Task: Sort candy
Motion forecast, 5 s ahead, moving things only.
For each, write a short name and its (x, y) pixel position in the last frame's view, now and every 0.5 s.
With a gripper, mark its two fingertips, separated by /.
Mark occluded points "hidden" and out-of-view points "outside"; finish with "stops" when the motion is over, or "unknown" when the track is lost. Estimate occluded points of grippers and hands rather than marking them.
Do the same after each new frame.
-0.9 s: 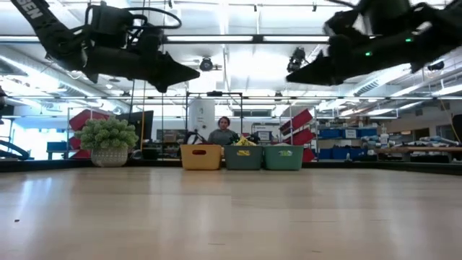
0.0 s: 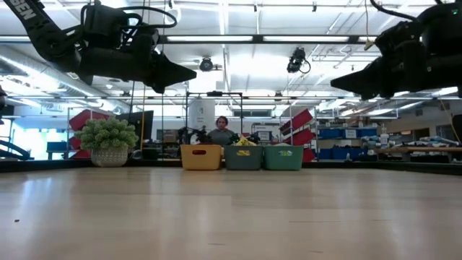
robot's left gripper: (196, 75)/(196, 75) (189, 69)/(189, 69) (158, 64)/(158, 64) (143, 72)/(143, 72) (129, 72)/(129, 72) (127, 73)/(127, 73) stops
robot's right gripper: (331, 84)/(331, 84) (350, 87)/(350, 87) (354, 85)/(354, 85) (353, 84)/(353, 84) (353, 85)/(353, 85) (350, 96)/(350, 96) stops

